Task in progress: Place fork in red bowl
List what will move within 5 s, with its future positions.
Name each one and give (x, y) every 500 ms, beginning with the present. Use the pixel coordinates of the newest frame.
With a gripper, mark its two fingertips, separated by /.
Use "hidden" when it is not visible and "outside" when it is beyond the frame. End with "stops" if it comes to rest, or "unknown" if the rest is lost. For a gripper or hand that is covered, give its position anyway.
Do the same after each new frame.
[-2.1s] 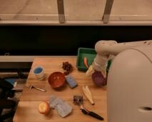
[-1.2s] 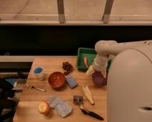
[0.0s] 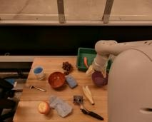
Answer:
robot's right gripper: (88, 75)/(104, 76) (79, 72)/(95, 70) (61, 71)/(75, 64) (54, 73)/(68, 64) (53, 73)/(67, 64) (44, 76)/(56, 66) (37, 83)/(49, 71) (33, 87)/(44, 75) (31, 89)/(42, 76) (28, 92)/(39, 79) (26, 95)/(36, 82)

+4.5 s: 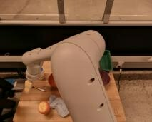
robot's right gripper: (28, 92)/(39, 79) (26, 95)/(36, 82) (28, 98)/(37, 86) (26, 98)/(35, 85) (29, 98)/(38, 86) (29, 99)/(40, 86) (30, 98)/(40, 85) (28, 97)/(39, 84) (28, 97)/(39, 84) (28, 97)/(39, 83) (28, 99)/(39, 85)

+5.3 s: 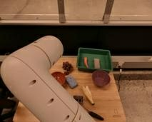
metal fork: hidden hidden hidden hidden hidden (33, 87) (32, 86) (31, 85) (32, 82) (37, 77) (45, 73)
robot's right gripper: (29, 99)/(39, 86) (33, 95)/(37, 90) (34, 92)/(35, 91) (35, 92)/(35, 91) (34, 90)/(35, 89) (31, 85)/(32, 84) (30, 84)/(31, 84) (30, 84)/(31, 83) (30, 81)/(31, 80) (36, 76)/(37, 75) (45, 73)/(46, 72)

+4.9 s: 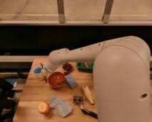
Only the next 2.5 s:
metal fork: (44, 72) (48, 74) (52, 75) (55, 77) (57, 78) (57, 79)
robot's right gripper: (44, 73)/(45, 73) (51, 73)/(51, 72) (52, 77)/(55, 75) (50, 80)/(60, 75) (50, 81)/(61, 75) (50, 78)/(61, 72)

